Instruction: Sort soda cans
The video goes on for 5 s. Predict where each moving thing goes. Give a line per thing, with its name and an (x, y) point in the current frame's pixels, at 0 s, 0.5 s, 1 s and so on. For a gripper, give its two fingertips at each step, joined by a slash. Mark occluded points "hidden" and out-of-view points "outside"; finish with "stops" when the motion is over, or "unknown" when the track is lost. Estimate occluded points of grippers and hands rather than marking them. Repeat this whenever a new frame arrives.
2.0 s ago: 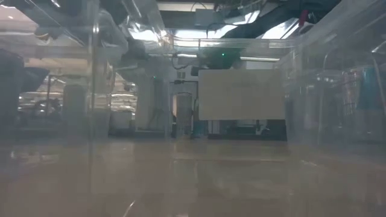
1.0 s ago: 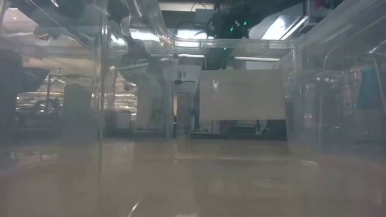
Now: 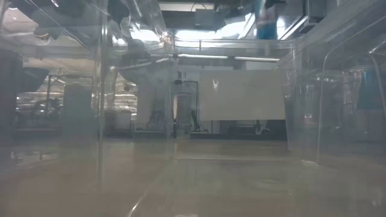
blue soda can: (266, 19) (297, 9) (320, 6) (323, 45) (326, 74) (327, 89) (329, 101) (329, 103) stops
left gripper: (140, 93)/(158, 93) (140, 93)/(158, 93) (140, 93)/(158, 93) (136, 89)/(155, 89) (134, 87)/(153, 87) (131, 85)/(152, 85) stops
right gripper: (254, 13)/(278, 13) (280, 2)/(312, 2) (301, 1)/(338, 0) (303, 36)/(341, 33) (306, 65)/(345, 62) (308, 80)/(347, 77) (310, 90)/(350, 88) (312, 87)/(355, 85) (314, 84)/(359, 83) stops

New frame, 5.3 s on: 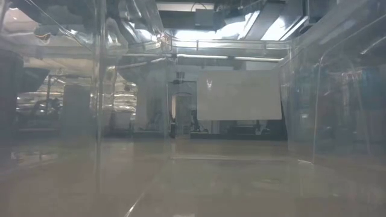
blue soda can: (330, 105) (330, 105) (330, 105) (327, 105) (324, 105) (322, 105) (319, 105) (317, 106) (317, 108) stops
clear plastic bin with white label: (219, 100) (219, 100) (219, 100) (219, 100) (219, 100) (219, 100) (219, 100) (216, 100) (209, 100) (205, 100) (205, 100)
right gripper: (314, 84)/(359, 83) (314, 84)/(359, 83) (314, 84)/(359, 83) (316, 87)/(358, 85) (318, 89)/(357, 88) (320, 91)/(356, 90) (322, 93)/(356, 91) (322, 96)/(355, 94) (321, 102)/(352, 99) (320, 105)/(350, 102) (320, 105)/(350, 102)

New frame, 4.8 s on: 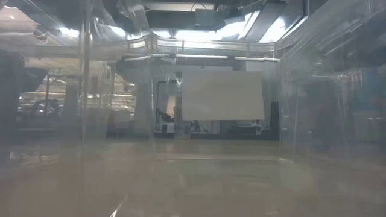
blue soda can: (317, 110) (317, 110) (317, 110) (317, 110) (317, 110) (315, 110) (313, 110) (312, 110) (311, 110) stops
right gripper: (320, 105)/(350, 102) (320, 105)/(350, 102) (320, 107)/(350, 105) (322, 111)/(350, 108) (323, 114)/(350, 111) (323, 117)/(350, 114) (325, 118)/(352, 115) (328, 118)/(355, 115) (331, 110)/(361, 107) (337, 101)/(368, 98) (343, 92)/(375, 89)

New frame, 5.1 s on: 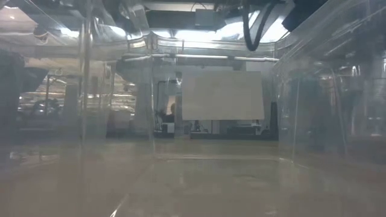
blue soda can: (309, 110) (309, 110) (309, 110) (309, 110) (309, 110) (310, 110) (313, 110) (317, 110) stops
left gripper: (130, 83)/(151, 83) (130, 83)/(151, 83) (130, 83)/(151, 83) (130, 83)/(151, 83) (130, 83)/(151, 83) (130, 83)/(151, 83) (130, 83)/(151, 83) (130, 83)/(151, 83) (130, 83)/(151, 83) (129, 82)/(150, 82) (124, 76)/(146, 76)
right gripper: (344, 90)/(377, 87) (347, 87)/(380, 84) (353, 75)/(381, 72) (353, 69)/(380, 66) (355, 69)/(380, 66) (357, 84)/(376, 81) (352, 106)/(369, 103) (346, 124)/(361, 121) (341, 115)/(357, 112) (317, 66)/(335, 64) (241, 47)/(263, 50)

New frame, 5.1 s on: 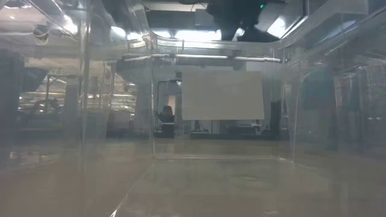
blue soda can: (318, 110) (323, 109) (333, 105) stops
left gripper: (124, 75)/(145, 75) (96, 57)/(119, 57) outside outside outside outside outside outside outside outside outside
right gripper: (226, 43)/(249, 47) (225, 69)/(237, 71) (222, 66)/(233, 69) (222, 66)/(232, 70) (222, 66)/(232, 70) (222, 66)/(232, 70) (222, 66)/(232, 70) (222, 66)/(232, 70) (224, 71)/(239, 73) stops

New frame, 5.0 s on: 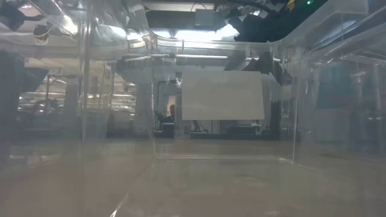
blue soda can: hidden hidden hidden (52, 61) (115, 71) (143, 95) (157, 109) (163, 113) stops
clear plastic bin with white label: (205, 100) (205, 100) (208, 100) (212, 100) stops
left gripper: outside outside outside (36, 58)/(66, 53) (103, 70)/(126, 67) (133, 93)/(153, 91) (147, 105)/(167, 104) (152, 107)/(175, 107) (133, 80)/(160, 80) (119, 66)/(146, 66) (118, 69)/(145, 69)
right gripper: (224, 72)/(240, 73) (224, 72)/(240, 73) (224, 72)/(240, 73) (224, 72)/(240, 73) (224, 72)/(240, 73) (226, 72)/(242, 73) (226, 72)/(242, 73) (225, 72)/(242, 73) (222, 68)/(248, 68) (195, 63)/(217, 68) (162, 59)/(169, 71)

